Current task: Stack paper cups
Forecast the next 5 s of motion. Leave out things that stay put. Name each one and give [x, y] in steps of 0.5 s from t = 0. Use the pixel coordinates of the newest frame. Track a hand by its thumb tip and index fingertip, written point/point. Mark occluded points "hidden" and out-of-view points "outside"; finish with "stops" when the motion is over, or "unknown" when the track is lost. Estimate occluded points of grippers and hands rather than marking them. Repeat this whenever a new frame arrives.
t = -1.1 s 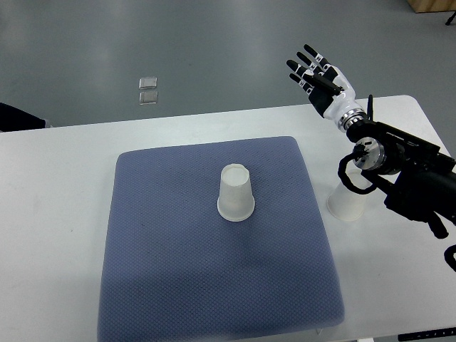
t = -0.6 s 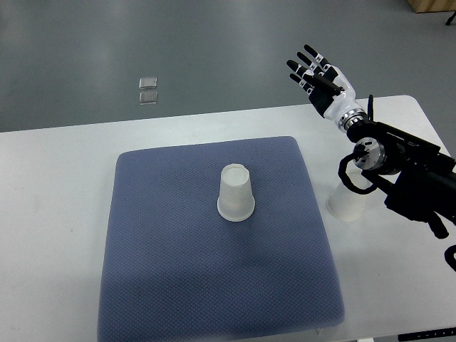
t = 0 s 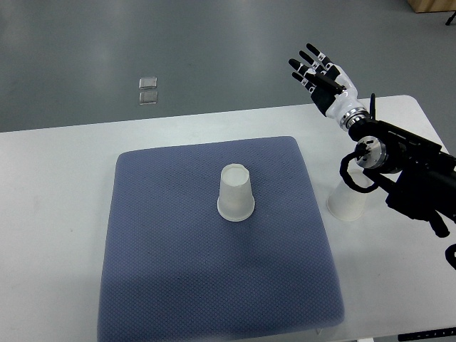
white paper cup: [349, 196] [349, 196] [349, 196] [349, 196] [349, 196] [349, 196] [349, 196] [348, 196] [347, 191] [342, 164] [310, 134]
black and white robot hand: [290, 61]/[308, 45] [296, 50]/[314, 32] [314, 69]/[319, 27] [343, 128]/[320, 80] [367, 189]/[323, 154] [370, 200]/[326, 170] [363, 205]/[322, 176] [356, 202]/[325, 183] [350, 195]/[332, 184] [345, 168]/[327, 158] [314, 137]/[294, 128]

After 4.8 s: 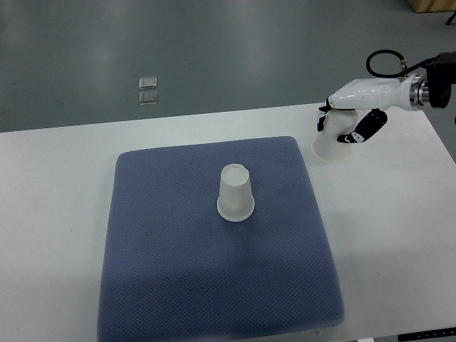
white paper cup: [334, 135] [273, 133] [237, 151] [239, 161] [238, 166] [236, 183] [236, 190] stops
black and white robot hand: [338, 139]/[319, 130] [279, 134]/[256, 126] [243, 154]/[220, 148] [244, 164]/[222, 157] [243, 169]/[222, 161] [246, 174]/[209, 159] [251, 162]/[203, 134] [255, 113]/[212, 66] [281, 30]/[285, 9] [308, 30]/[329, 12] [290, 62]/[306, 41]

